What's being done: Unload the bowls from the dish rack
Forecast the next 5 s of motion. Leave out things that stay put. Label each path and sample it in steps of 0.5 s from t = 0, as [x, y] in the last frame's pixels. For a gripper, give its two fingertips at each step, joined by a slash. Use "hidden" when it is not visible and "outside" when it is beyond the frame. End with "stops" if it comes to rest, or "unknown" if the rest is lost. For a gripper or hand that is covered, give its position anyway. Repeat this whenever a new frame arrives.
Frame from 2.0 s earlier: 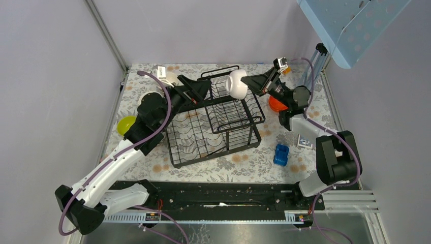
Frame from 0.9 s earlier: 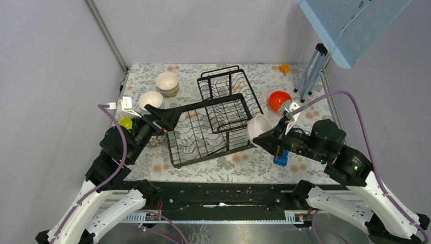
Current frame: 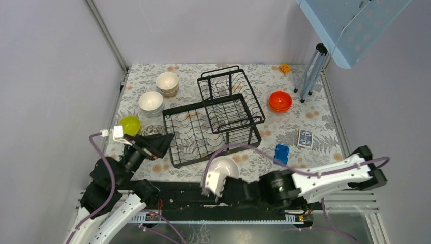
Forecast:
white bowl: [223, 171] [235, 179] [231, 185] [230, 186] [226, 187] [223, 187] [220, 183] [216, 177] [212, 174] stops
robot's left gripper: [162, 133]/[173, 133] [186, 149]/[198, 151] [200, 170]/[212, 175] [206, 175]/[219, 182] [211, 177]/[219, 182] [215, 180]/[216, 181] [215, 179]/[215, 179] [210, 173]/[210, 173] [202, 171]/[202, 171] stops
robot's right gripper: [217, 187]/[217, 185] [230, 192]/[230, 191] [225, 199]/[225, 198] [224, 201]/[224, 200] [219, 201]/[219, 200] [217, 201]/[218, 200] [215, 208]/[219, 192] [211, 202]/[223, 181] [217, 167]/[227, 161] [220, 169]/[228, 164] [221, 169]/[225, 167]

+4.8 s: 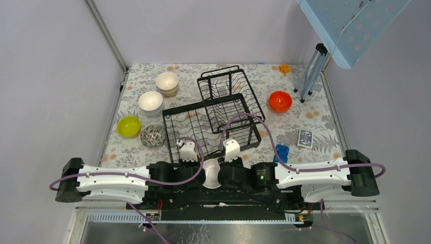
white bowl: [213, 173] [213, 174] [213, 181] [211, 167] [210, 146] [212, 121] [223, 91] [282, 75] [293, 107] [292, 120] [291, 127]
robot's left gripper: [204, 170]/[204, 170] [203, 170]/[203, 170] [195, 168]/[212, 168] [194, 157]/[208, 156] [188, 149]/[201, 144] [180, 146]/[191, 141] [178, 146]/[192, 144] [173, 147]/[187, 142] [174, 150]/[187, 144] [173, 153]/[186, 146] [172, 154]/[185, 147]
robot's right gripper: [222, 168]/[227, 165] [223, 166]/[223, 166] [223, 169]/[223, 169] [222, 158]/[222, 158] [221, 128]/[221, 128] [222, 112]/[222, 112] [240, 83]/[240, 83] [303, 76]/[303, 76] [305, 118]/[305, 118] [302, 131]/[302, 131] [302, 136]/[302, 136]

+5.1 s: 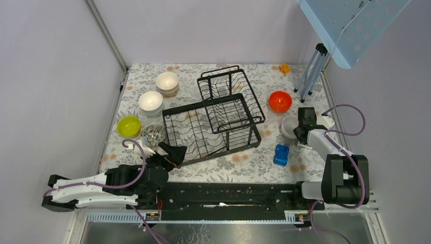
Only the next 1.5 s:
robot's right gripper: [302, 136]/[302, 136] [300, 135]/[301, 135] [296, 133]/[302, 141] [293, 118]/[305, 132]

